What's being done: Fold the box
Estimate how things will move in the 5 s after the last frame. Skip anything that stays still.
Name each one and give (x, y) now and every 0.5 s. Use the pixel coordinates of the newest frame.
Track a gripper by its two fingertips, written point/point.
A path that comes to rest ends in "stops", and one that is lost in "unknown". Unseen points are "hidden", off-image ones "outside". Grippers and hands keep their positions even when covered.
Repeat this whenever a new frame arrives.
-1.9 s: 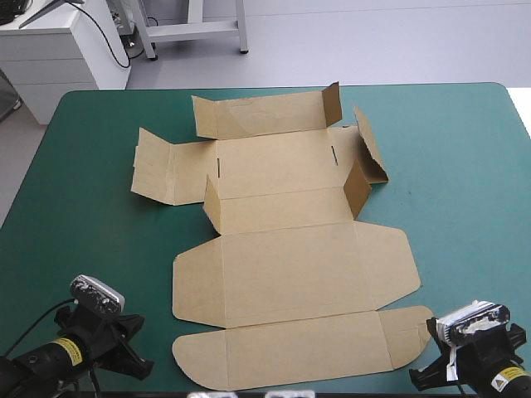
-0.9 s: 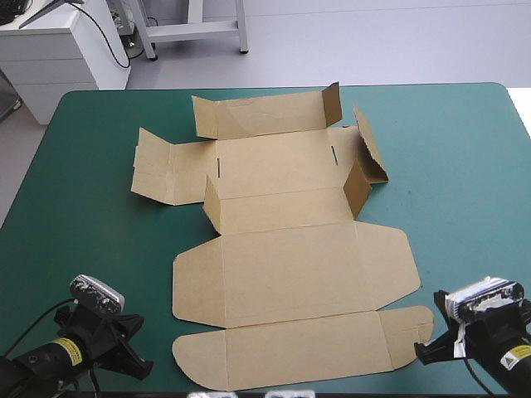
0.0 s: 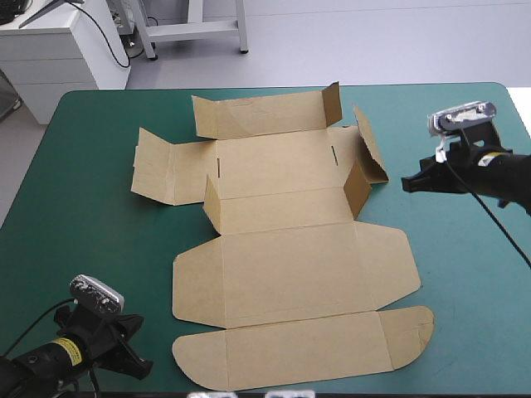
brown cardboard box: (284, 242) (284, 242) (284, 242) (284, 242) (284, 242) (284, 242) (288, 241) (295, 245) (299, 253) (301, 256) (303, 260)
right gripper: (420, 162)/(425, 158) (386, 134)/(392, 132) (363, 148)/(378, 144) (350, 156)/(376, 150) (348, 157)/(374, 150) (360, 151)/(369, 149) (360, 141)/(365, 138) (339, 133)/(343, 129) (312, 135)/(315, 130) (297, 140)/(299, 135) (282, 145)/(284, 140)

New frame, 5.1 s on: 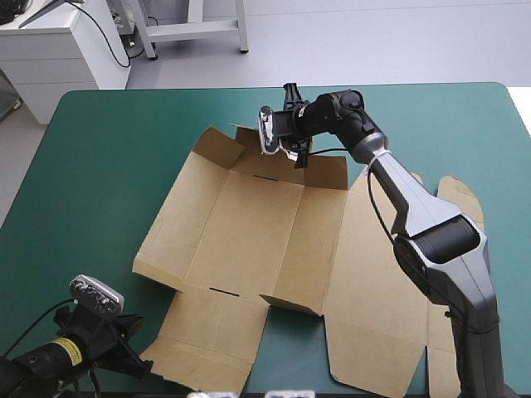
left gripper: (138, 316)/(144, 320) (138, 316)/(144, 320) (138, 316)/(144, 320) (138, 316)/(144, 320) (138, 316)/(144, 320) (138, 316)/(144, 320) (138, 316)/(144, 320) (138, 316)/(144, 320) (138, 316)/(144, 320) (136, 314)/(142, 318) (127, 301)/(133, 305)
right gripper: (278, 147)/(280, 142) (263, 151)/(264, 144) (248, 154)/(248, 147) (261, 136)/(264, 123) (282, 113)/(289, 91) (342, 119)/(353, 100) (410, 132)/(426, 118) (441, 186)/(455, 176) (447, 266)/(456, 260) (447, 312)/(454, 308) (445, 314)/(452, 311)

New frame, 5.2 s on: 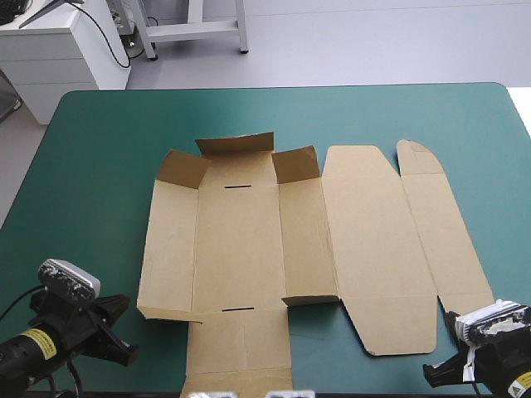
brown cardboard box: (304, 254) (304, 254) (304, 254) (304, 254) (304, 254) (304, 254) (304, 254) (305, 254) (308, 254) (331, 239) (348, 236)
left gripper: (124, 295)/(129, 300) (154, 267)/(159, 272) (164, 245)/(168, 249) (122, 243)/(126, 249) (116, 244)/(118, 249) (121, 244)/(124, 248) (162, 270)/(179, 267) (169, 271)/(175, 272) (173, 263)/(177, 265) (193, 210)/(197, 213) (220, 167)/(224, 171)

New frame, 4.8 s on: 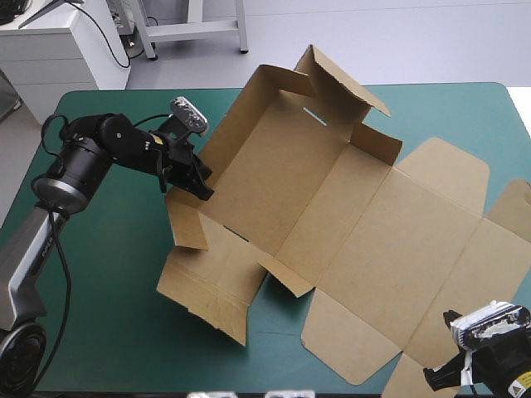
brown cardboard box: (348, 228) (349, 254) (318, 269) (306, 269) (296, 272) (283, 277) (280, 278) (279, 279) stops
left gripper: (207, 169)/(212, 173) (249, 161)/(251, 166) (266, 156)/(267, 160) (259, 152)/(260, 156) (252, 156)/(252, 160) (245, 165)/(245, 170) (242, 171)/(242, 176) stops
right gripper: (443, 314)/(450, 311) (444, 310)/(451, 307) (445, 307)/(451, 304) (446, 302)/(453, 298) (446, 298)/(452, 294) (444, 293)/(451, 289) (434, 207)/(440, 203) (419, 121)/(426, 117) (408, 123)/(414, 119) (397, 145)/(403, 142) (386, 167)/(392, 164)

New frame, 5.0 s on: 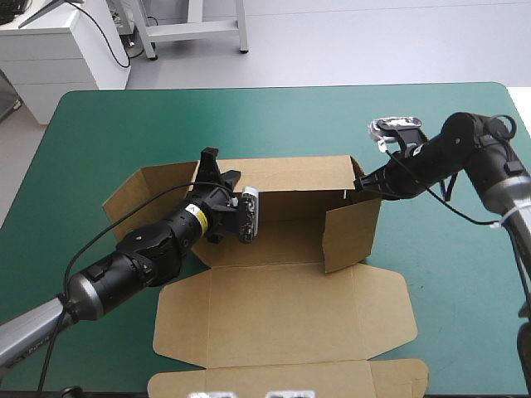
brown cardboard box: (275, 281) (275, 281) (275, 281) (274, 281) (273, 282) (269, 282) (274, 282) (284, 285) (286, 289) (294, 285) (307, 279)
left gripper: (240, 172)/(240, 177) (240, 172)/(240, 177) (240, 172)/(240, 177) (240, 172)/(240, 177) (240, 172)/(240, 177) (236, 172)/(236, 178) (240, 170)/(240, 183) (265, 172)/(264, 213) (290, 198)/(291, 221) (226, 180)/(229, 187) (121, 150)/(125, 154)
right gripper: (387, 167)/(392, 164) (373, 191)/(378, 188) (359, 216)/(364, 212) (345, 234)/(349, 229) (327, 225)/(331, 221) (340, 213)/(346, 209) (343, 210)/(349, 207) (348, 210)/(354, 207) (346, 213)/(352, 210) (354, 211)/(359, 208) (367, 207)/(373, 204)

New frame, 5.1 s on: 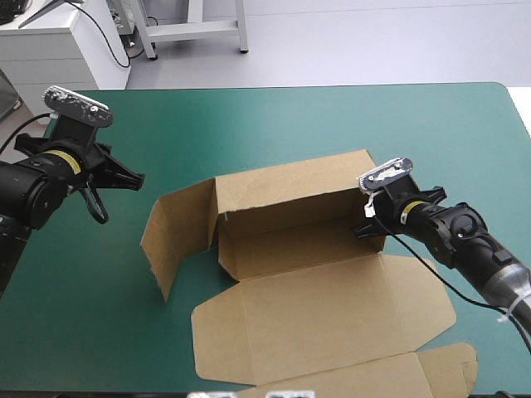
brown cardboard box: (309, 279) (320, 273) (317, 270) (307, 266) (302, 253) (295, 249) (295, 249) (304, 251) (316, 254) (329, 242) (339, 216)
left gripper: (107, 146)/(111, 150) (99, 154)/(104, 158) (97, 153)/(101, 158) (97, 155)/(101, 159) (96, 155)/(100, 159) (96, 154)/(100, 158) (95, 156)/(99, 160) (94, 157)/(98, 161) (94, 158)/(98, 162) (87, 158)/(91, 163) (74, 158)/(78, 163)
right gripper: (369, 206)/(375, 204) (383, 203)/(389, 200) (379, 199)/(385, 196) (362, 186)/(368, 184) (353, 176)/(366, 173) (347, 179)/(373, 172) (347, 170)/(377, 164) (354, 167)/(376, 162) (362, 166)/(374, 163) (382, 153)/(387, 151) (407, 130)/(413, 128)

